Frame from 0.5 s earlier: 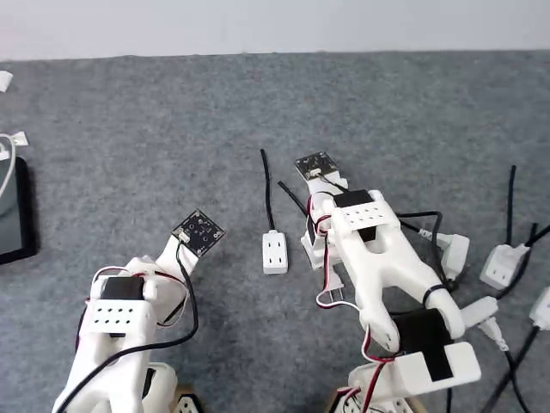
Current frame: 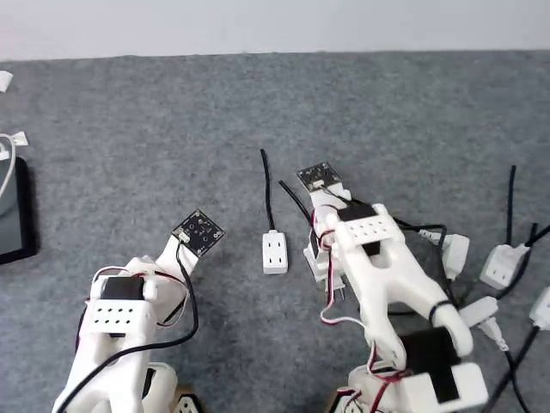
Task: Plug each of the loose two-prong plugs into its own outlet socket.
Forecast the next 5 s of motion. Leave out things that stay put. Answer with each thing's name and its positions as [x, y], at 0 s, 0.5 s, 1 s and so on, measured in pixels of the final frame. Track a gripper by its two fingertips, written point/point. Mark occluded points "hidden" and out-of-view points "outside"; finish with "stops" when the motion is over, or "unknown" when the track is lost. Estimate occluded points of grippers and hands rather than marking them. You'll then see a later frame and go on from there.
white two-prong plug with black cord: [327, 265] [328, 266] [328, 267] [322, 255] [283, 260] [244, 277] [244, 272] [261, 256] [278, 240] stops
left gripper: [163, 280]/[178, 290] [163, 280]/[178, 290] [163, 280]/[178, 290] [163, 279]/[178, 289] [164, 269]/[181, 279] [166, 262]/[184, 273] [164, 263]/[184, 274] [161, 265]/[182, 275] [158, 267]/[180, 277] [157, 267]/[187, 275] [157, 267]/[189, 275]
right gripper: [321, 275]/[347, 266] [321, 275]/[343, 267] [321, 274]/[339, 269] [317, 263]/[333, 258] [280, 269]/[295, 261] [242, 286]/[256, 274] [241, 282]/[255, 270] [257, 266]/[271, 256] [272, 250]/[288, 242] stops

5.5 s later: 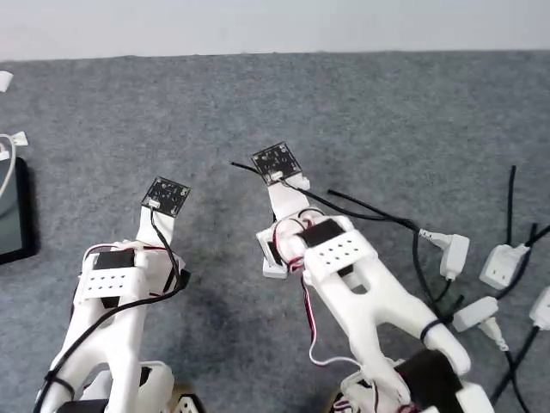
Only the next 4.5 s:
white two-prong plug with black cord: [281, 242] [272, 244] [285, 226] [351, 216] [439, 224] [483, 261] [476, 270] stops
white outlet socket with black cord: [276, 255] [273, 257] [285, 239] [348, 230] [432, 238] [470, 277] [464, 285] stops
left gripper: [157, 267]/[189, 275] [157, 267]/[189, 275] [157, 267]/[189, 275] [157, 267]/[182, 274] [157, 266]/[175, 272] [156, 260]/[174, 265] [149, 256]/[165, 257] [146, 261]/[161, 261] [150, 270]/[164, 272] [153, 279]/[167, 283]
right gripper: [274, 250]/[290, 243] [265, 252]/[280, 245] [278, 233]/[293, 228] [343, 222]/[359, 220] [430, 228]/[446, 231] [470, 260]/[491, 271] [464, 267]/[490, 280] [452, 275]/[477, 285] [432, 285]/[454, 291] [412, 295]/[431, 297]

